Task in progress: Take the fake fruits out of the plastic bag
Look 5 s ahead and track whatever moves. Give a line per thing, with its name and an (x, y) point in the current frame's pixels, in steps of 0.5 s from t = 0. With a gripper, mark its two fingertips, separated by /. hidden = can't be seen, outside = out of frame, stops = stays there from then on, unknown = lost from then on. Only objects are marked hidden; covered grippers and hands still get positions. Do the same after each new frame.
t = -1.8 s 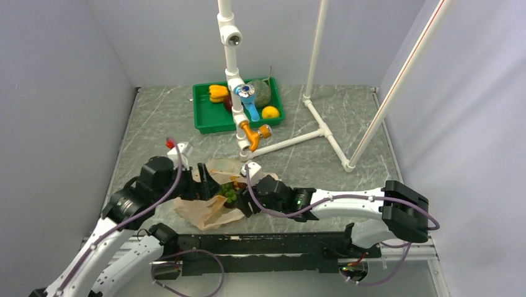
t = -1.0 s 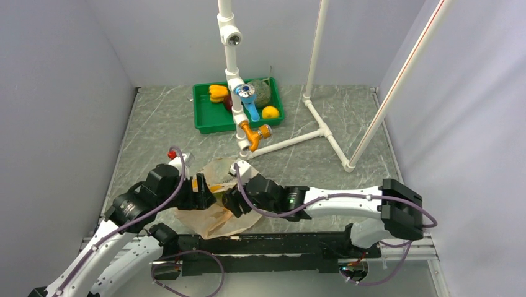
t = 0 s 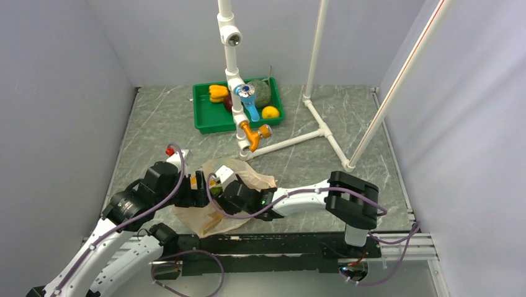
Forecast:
dark mangosteen with green cap: hidden (235, 187) (273, 165) (291, 140) (275, 113) hidden hidden hidden hidden hidden hidden
robot's left gripper: (192, 194)/(213, 196) (190, 193)/(212, 195) (187, 186)/(208, 189) (204, 168)/(225, 178) (201, 170)/(215, 176) (206, 172)/(209, 173) (209, 172)/(209, 172) (212, 174)/(212, 174) stops
robot's right gripper: (223, 204)/(234, 193) (226, 199)/(236, 187) (267, 175)/(280, 165) (293, 142)/(308, 140) (271, 113)/(283, 113) (257, 104)/(268, 104) (271, 122)/(289, 122) (286, 171)/(300, 168) (270, 196)/(279, 181) (239, 203)/(249, 188) (225, 193)/(239, 180)

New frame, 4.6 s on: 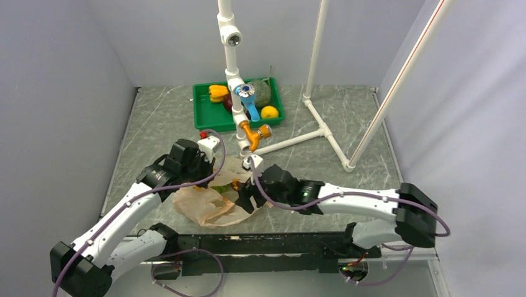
dark red apple: (239, 185) hidden hidden hidden hidden (242, 176) (278, 161) (300, 143) (287, 112) (259, 100) (234, 97)
green grape bunch: (220, 188) (218, 187) (219, 187) (221, 185) (223, 188) (223, 181) (223, 177) (224, 175) (223, 175) (222, 178) (222, 180)
robot's left gripper: (214, 177)/(214, 177) (213, 174)/(213, 174) (212, 173)/(212, 173) (214, 175)/(214, 175) (214, 175)/(214, 175) (210, 172)/(210, 172) (204, 170)/(204, 170) (199, 168)/(199, 168) stops
robot's right gripper: (235, 202)/(247, 188) (225, 190)/(238, 178) (233, 186)/(249, 173) (238, 187)/(253, 173) (235, 183)/(245, 173) (238, 190)/(246, 179) (277, 172)/(288, 164) (296, 156)/(309, 154) (279, 119)/(291, 119) (249, 102)/(259, 101) (228, 102)/(237, 100)

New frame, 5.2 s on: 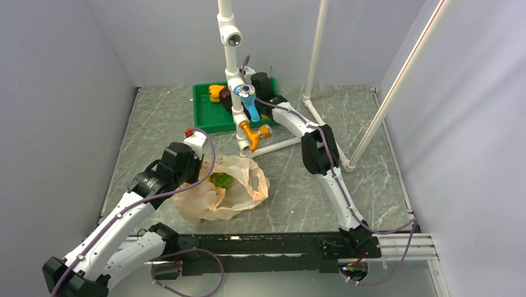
dark red apple: (228, 97) (222, 106) (218, 114) (222, 112) stops
robot's left gripper: (199, 169)/(199, 169) (198, 168)/(198, 168) (199, 168)/(199, 168) (199, 168)/(199, 168) (203, 166)/(203, 166) (205, 167)/(205, 167) (206, 167)/(206, 167) (207, 167)/(207, 167) (189, 167)/(210, 173) (171, 190)/(190, 188) (190, 191)/(199, 192)
robot's right gripper: (224, 106)/(233, 104) (222, 111)/(238, 107) (259, 114)/(278, 114) (277, 162)/(295, 161) (268, 196)/(278, 179) (244, 201)/(252, 178) (221, 192)/(237, 183) (207, 191)/(215, 182) (212, 194)/(212, 194) (201, 202)/(201, 202) (200, 204)/(201, 203)

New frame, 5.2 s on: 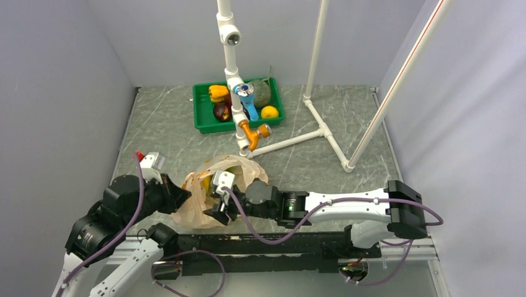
round green lime: hidden hidden hidden hidden hidden hidden (214, 195) (217, 207) (230, 201) (289, 160) (284, 138)
robot's left gripper: (191, 192)/(191, 192) (200, 206)/(200, 206) (200, 207)/(200, 207) (196, 202)/(196, 202) (195, 200)/(195, 200) (195, 199)/(195, 199) (195, 199)/(195, 199) (194, 198)/(194, 198) (193, 198)/(193, 198) (193, 198)/(193, 198) (184, 196)/(184, 196)
robot's right gripper: (203, 211)/(209, 196) (221, 205)/(229, 194) (212, 191)/(224, 181) (205, 174)/(226, 163) (207, 167)/(227, 157) (213, 170)/(226, 161) (209, 190)/(219, 177) (217, 219)/(223, 204) (224, 210)/(229, 192) (284, 162)/(299, 156) (277, 132)/(291, 132)

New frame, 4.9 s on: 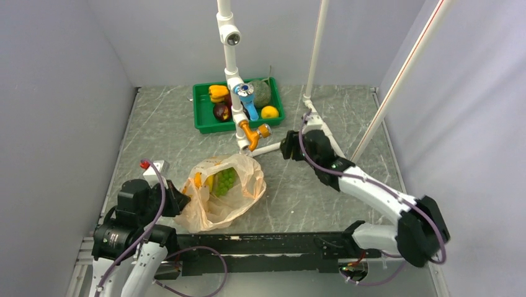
translucent plastic bag: (219, 193) (206, 182) (187, 183) (190, 188) (196, 192) (200, 192) (203, 193) (204, 193) (204, 194) (204, 194) (208, 200)
dark red apple: (222, 112) (222, 112) (222, 112) (222, 112) (222, 112) (212, 111) stops
round green lime: (288, 146) (271, 113) hidden hidden hidden (233, 113) stops
green grape bunch: (224, 180) (224, 175) (214, 176) (210, 185) (208, 188) (208, 187) (209, 186) (209, 186) (209, 186) (208, 188) (210, 191)
yellow banana: (210, 180) (210, 173) (201, 174) (197, 180) stops
robot's left gripper: (189, 198)/(189, 198) (155, 173)/(155, 173) (125, 174)/(125, 174) (138, 178)/(138, 178) (168, 186)/(168, 186) (173, 190)/(173, 190) (178, 193)/(178, 193) (181, 193)/(181, 193) (183, 193)/(183, 193) (187, 196)/(187, 196) (188, 196)/(188, 196)
robot's right gripper: (283, 145)/(298, 144) (262, 114)/(274, 115) (245, 103)/(256, 103) (228, 96)/(239, 95) (228, 95)/(246, 92) (233, 95)/(252, 91) (263, 107)/(285, 109) (268, 170)/(283, 167) (228, 221)/(232, 209) (201, 196)/(206, 189) (220, 224)/(223, 218)

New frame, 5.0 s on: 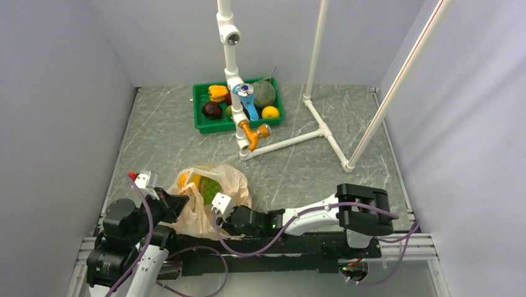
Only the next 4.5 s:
translucent plastic bag: (209, 200) (207, 192) (207, 189) (207, 188) (209, 190) (212, 196) (226, 200) (235, 200) (230, 198) (223, 195)
green grape bunch: (210, 191) (210, 189) (210, 189) (211, 188) (217, 189) (221, 194) (230, 200) (234, 203) (230, 198) (224, 188)
yellow banana: (197, 183) (197, 180) (196, 180) (197, 182) (202, 185) hidden hidden (225, 198) (222, 191) (214, 181)
robot's left gripper: (188, 196)/(188, 196) (190, 197)/(190, 197) (190, 197)/(190, 197) (190, 195)/(190, 195) (188, 195)/(188, 195) (187, 194)/(187, 194) (182, 183)/(196, 186) (172, 157)/(194, 161) (201, 173)/(215, 176) (197, 168)/(197, 168)
robot's right gripper: (220, 223)/(223, 217) (202, 190)/(215, 178) (196, 183)/(215, 168) (201, 181)/(212, 172) (206, 177)/(209, 174) (207, 184)/(210, 180) (224, 195)/(226, 191) (224, 191)/(226, 187) (214, 186)/(216, 181) (215, 186)/(217, 182)

